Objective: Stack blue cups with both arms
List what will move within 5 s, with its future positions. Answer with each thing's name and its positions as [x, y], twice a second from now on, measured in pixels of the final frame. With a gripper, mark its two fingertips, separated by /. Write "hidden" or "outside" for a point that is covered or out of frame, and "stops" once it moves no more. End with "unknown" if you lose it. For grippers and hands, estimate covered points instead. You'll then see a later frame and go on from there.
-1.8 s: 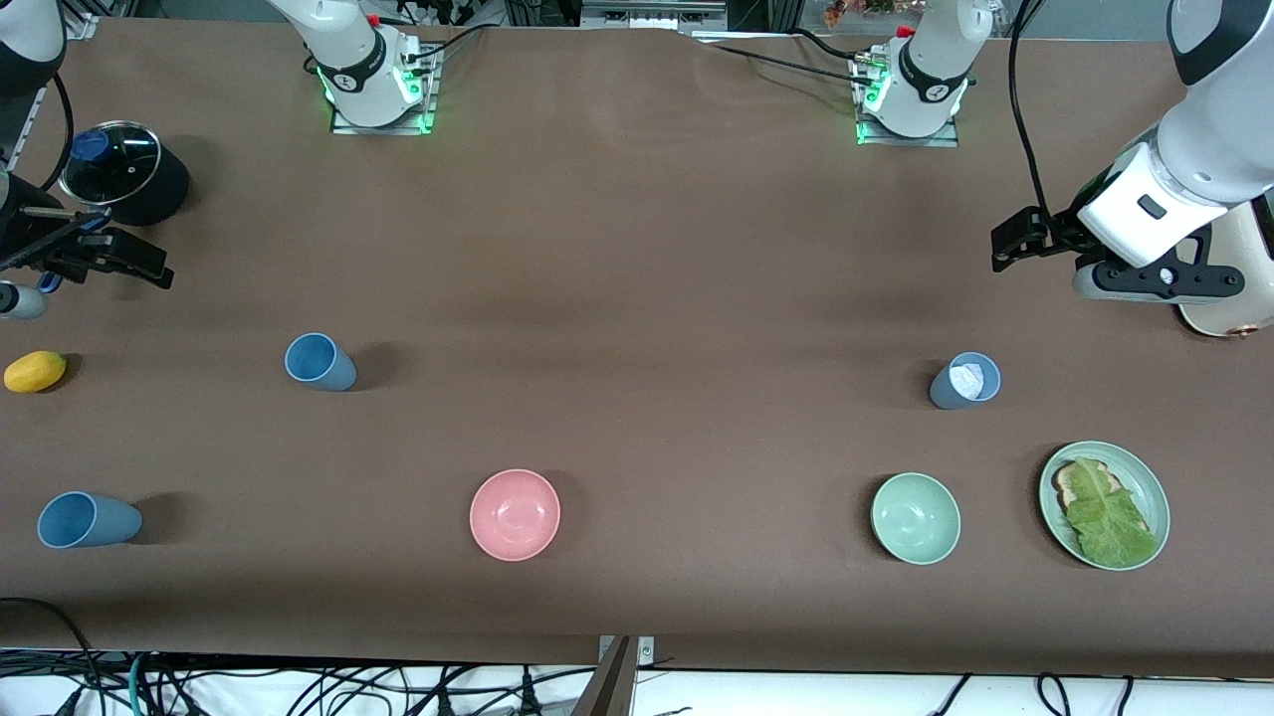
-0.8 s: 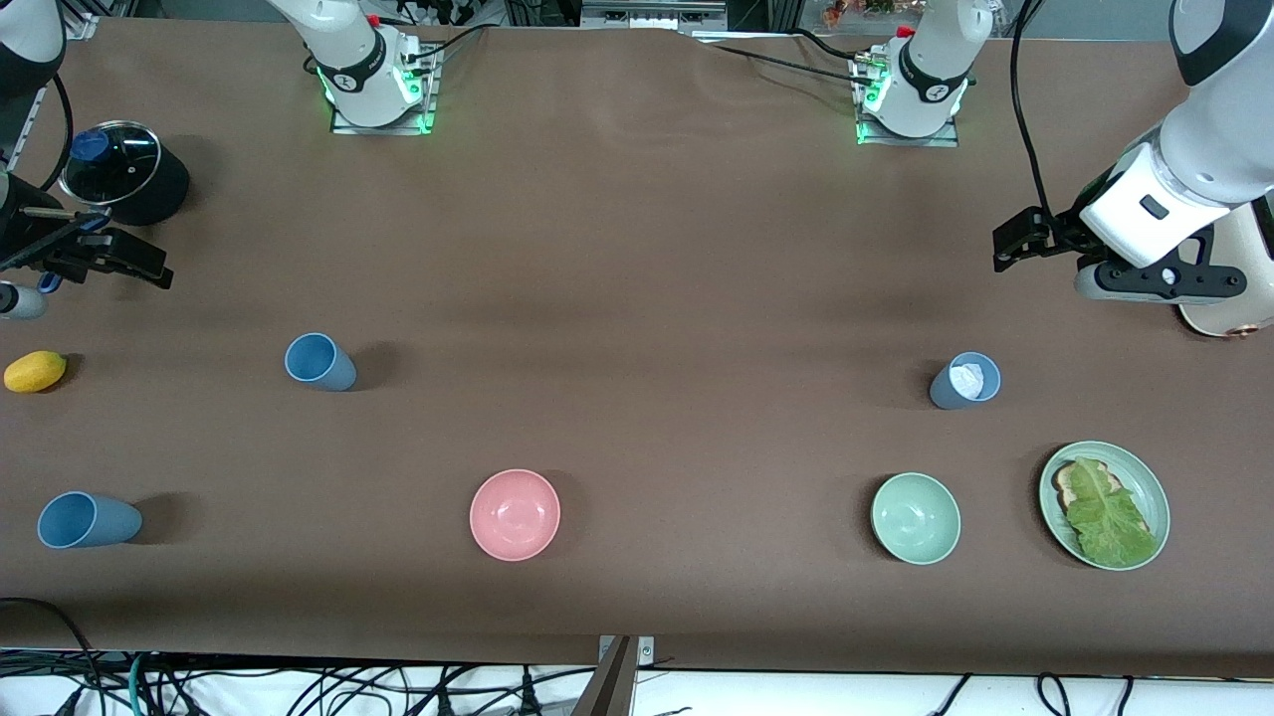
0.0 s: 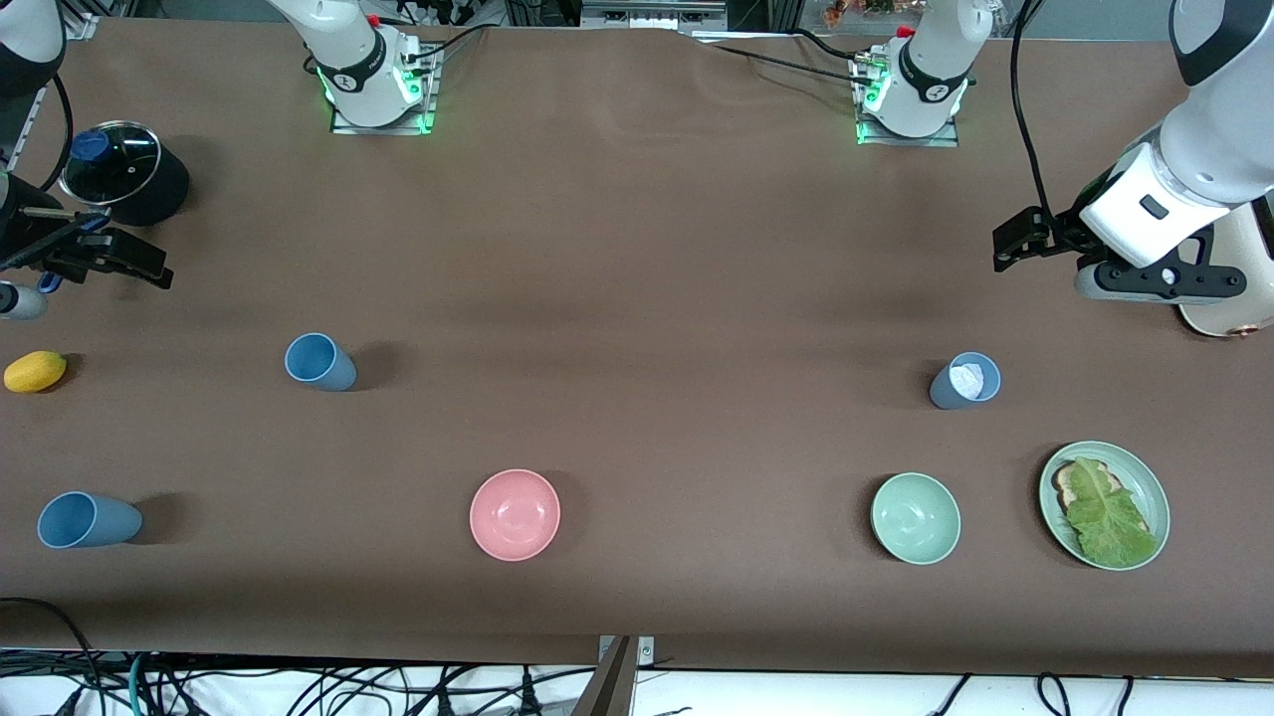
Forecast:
blue cup: [321, 362] [321, 362] [321, 362] [321, 362] [321, 362] [321, 362] [321, 362] [321, 362] [321, 362] [330, 361] [348, 359]
blue cup with white inside: [965, 382] [965, 382] [965, 382] [965, 382] [965, 382] [965, 382] [965, 382] [965, 382] [962, 379] [911, 375] [819, 372]
robot's left gripper: [996, 268]/[1073, 273] [996, 267]/[1073, 272] [996, 267]/[1073, 272] [996, 267]/[1073, 272] [996, 267]/[1073, 272] [990, 275]/[1062, 279] [982, 350]/[1044, 357] [978, 377]/[1032, 382] [972, 377]/[993, 379] [949, 380]/[952, 380] [818, 356]/[821, 356]
robot's right gripper: [87, 275]/[165, 281] [88, 275]/[166, 281] [88, 275]/[166, 281] [88, 275]/[166, 281] [92, 276]/[170, 282] [125, 303]/[199, 308] [178, 339]/[244, 342] [232, 359]/[290, 361] [251, 355]/[306, 356] [280, 350]/[304, 351] [287, 353]/[291, 353]

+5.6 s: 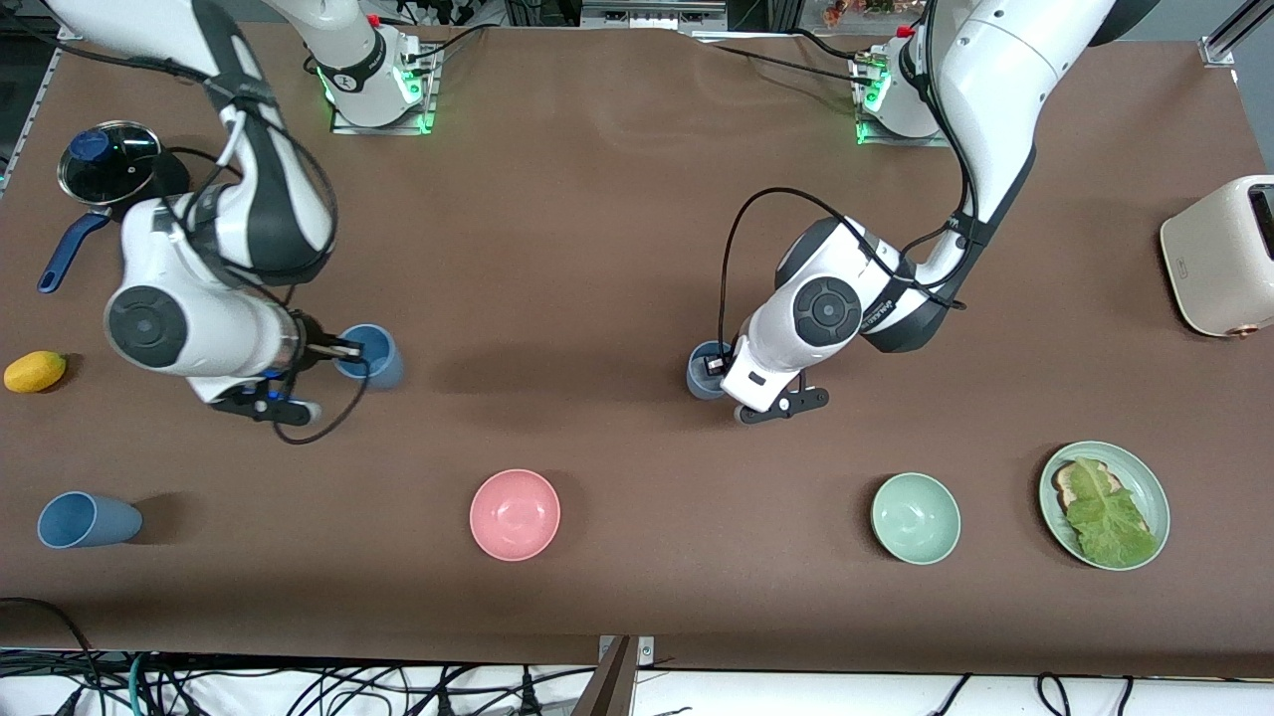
blue cup: [368, 356] [494, 348] [619, 339] [687, 342] [707, 351] [713, 354] [715, 353] [719, 364] stops
robot's left gripper: [725, 366]/[729, 365] [724, 378]/[763, 368] [840, 366]/[904, 355] [1000, 323]/[1075, 333] [1049, 294]/[1123, 305] [1060, 263]/[1141, 275] stops
robot's right gripper: [341, 347]/[345, 348] [448, 324]/[452, 325] [603, 308]/[606, 311] [676, 322]/[679, 324] [691, 331]/[694, 333] [696, 334]/[699, 336] [698, 332]/[701, 335] [683, 333]/[710, 353] [625, 325]/[679, 349] [514, 342]/[575, 354] [361, 343]/[428, 345]

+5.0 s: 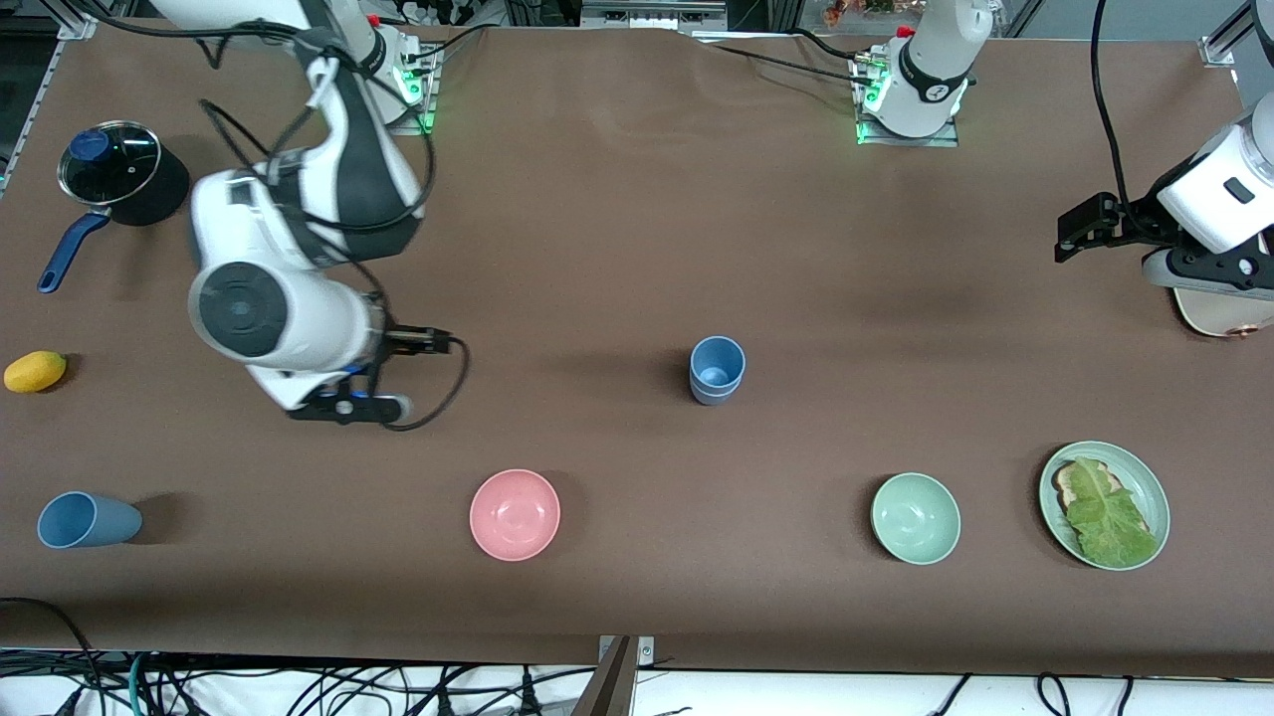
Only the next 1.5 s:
robot's right gripper: [367, 343]/[433, 346] [220, 330]/[288, 330] [123, 223]/[199, 226] [111, 210]/[188, 214]

